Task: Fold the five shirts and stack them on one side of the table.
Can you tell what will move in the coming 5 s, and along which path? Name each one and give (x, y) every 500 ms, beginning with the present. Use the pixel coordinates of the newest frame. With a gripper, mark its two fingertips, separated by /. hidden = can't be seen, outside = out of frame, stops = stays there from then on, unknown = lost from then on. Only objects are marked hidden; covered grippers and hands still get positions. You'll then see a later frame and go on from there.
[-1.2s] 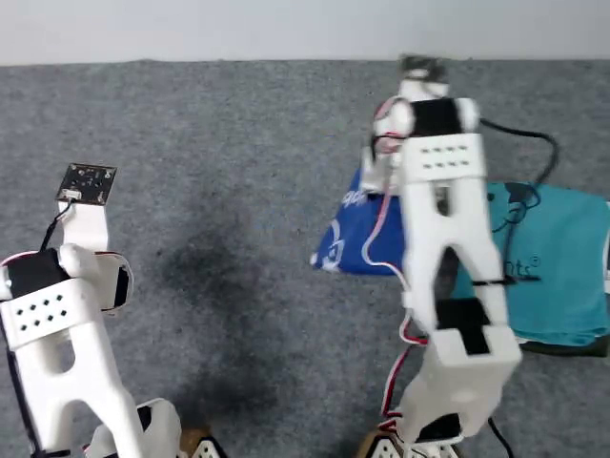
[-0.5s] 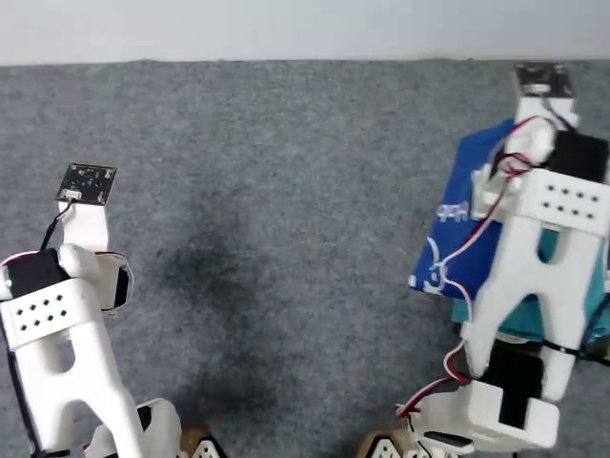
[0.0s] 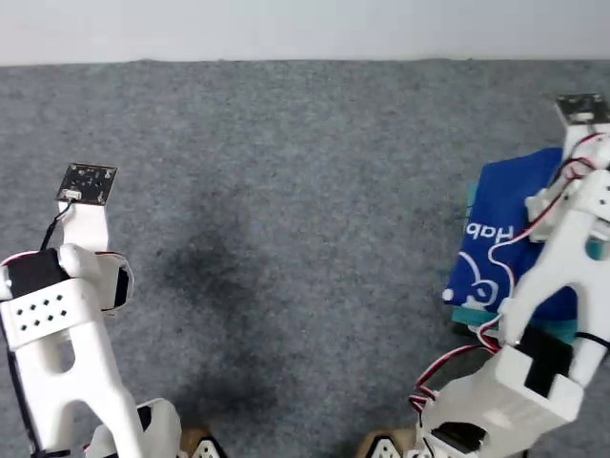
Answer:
blue folded shirt with white print: (527, 235) (541, 248) (546, 248) stops
left gripper: (103, 269)/(114, 270) (103, 270)/(114, 271) (103, 271)/(114, 272) (103, 271)/(114, 272) (104, 273)/(115, 273) (98, 266)/(110, 267) (81, 264)/(92, 263) (118, 284)/(130, 284) (159, 280)/(171, 282) (166, 283)/(178, 286) (167, 285)/(178, 286)
right gripper: (556, 217)/(565, 219) (580, 227)/(589, 230) (588, 237)/(597, 240) (592, 239)/(605, 242) (587, 254)/(607, 257) (586, 261)/(608, 264) (573, 234)/(596, 239) (522, 204)/(543, 211) (510, 215)/(524, 220) (478, 253)/(489, 256) (453, 293)/(463, 296)

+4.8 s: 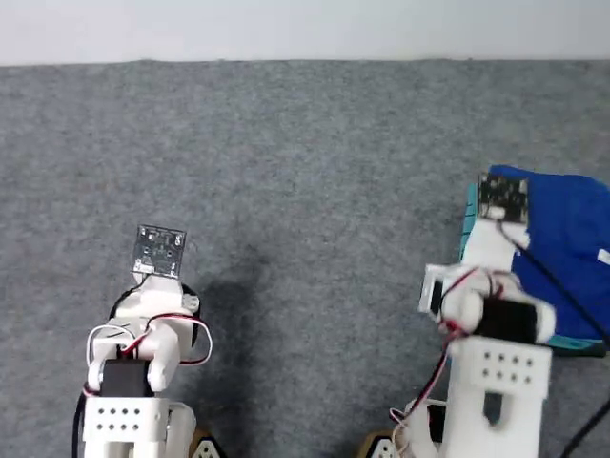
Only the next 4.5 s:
right gripper: (457, 285)/(467, 288) (447, 306)/(457, 307) (437, 326)/(447, 326) stops

